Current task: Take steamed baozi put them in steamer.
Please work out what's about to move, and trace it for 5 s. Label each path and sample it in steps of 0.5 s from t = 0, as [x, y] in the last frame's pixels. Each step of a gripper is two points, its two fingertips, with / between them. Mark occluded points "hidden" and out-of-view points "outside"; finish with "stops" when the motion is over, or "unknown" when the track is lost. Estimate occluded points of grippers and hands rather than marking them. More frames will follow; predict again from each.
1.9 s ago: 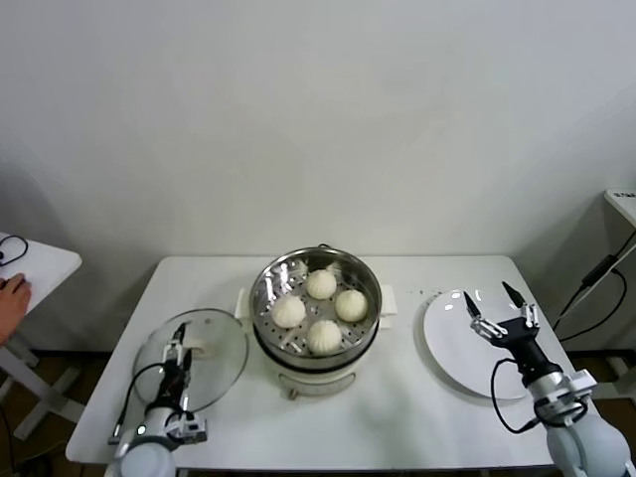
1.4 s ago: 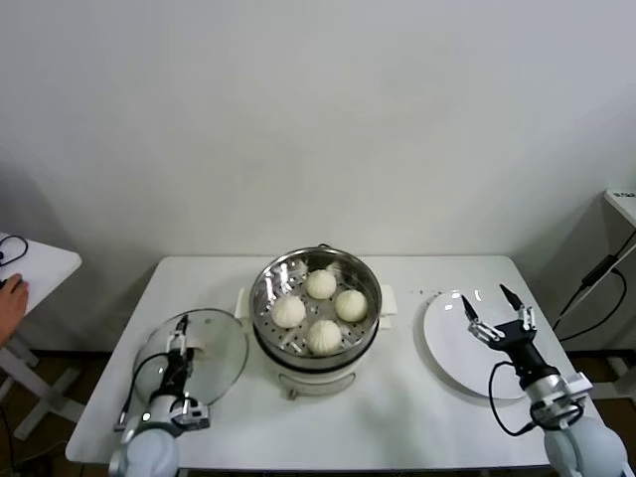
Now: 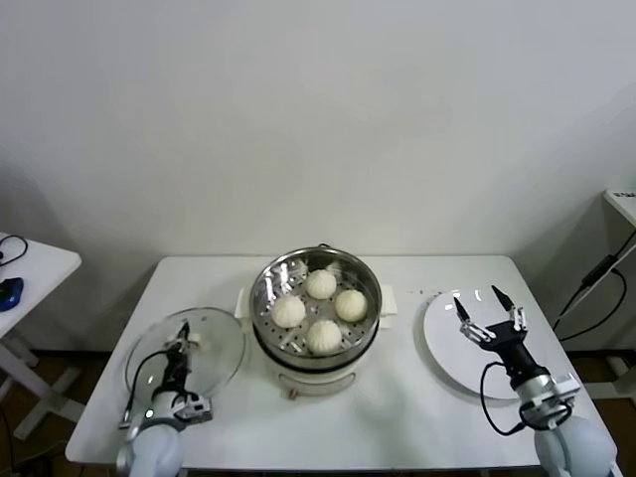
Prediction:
glass lid with white handle: [186, 357] [165, 348] [155, 327] [189, 310] [245, 297] [280, 293] [303, 295] [313, 297] [315, 300] stops
robot's left gripper: [187, 322]/[188, 324] [166, 312]/[167, 315] [150, 288]/[152, 291] [177, 269]/[178, 272] [237, 256]/[239, 259] [275, 250]/[276, 253] [300, 251]/[301, 254] [308, 252]/[309, 255] [314, 253]/[315, 256] stops
robot's right gripper: [490, 288]/[452, 299] [489, 282]/[451, 294] [484, 276]/[447, 287] [476, 276]/[440, 287] [476, 280]/[440, 291] [479, 281]/[443, 291] [480, 284]/[444, 293] [483, 285]/[447, 294] stops

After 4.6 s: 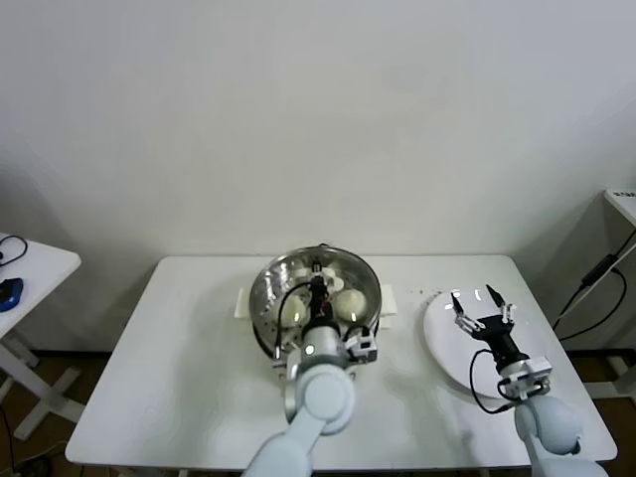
robot's left gripper: [315, 256]/[316, 259] [315, 258]/[316, 261] [315, 256]/[315, 259] [315, 258]/[316, 261] [316, 259]/[317, 263] [315, 248]/[318, 269] [311, 247]/[317, 277] [309, 249]/[317, 280] [299, 260]/[309, 292] [243, 258]/[274, 285] [162, 282]/[209, 292]

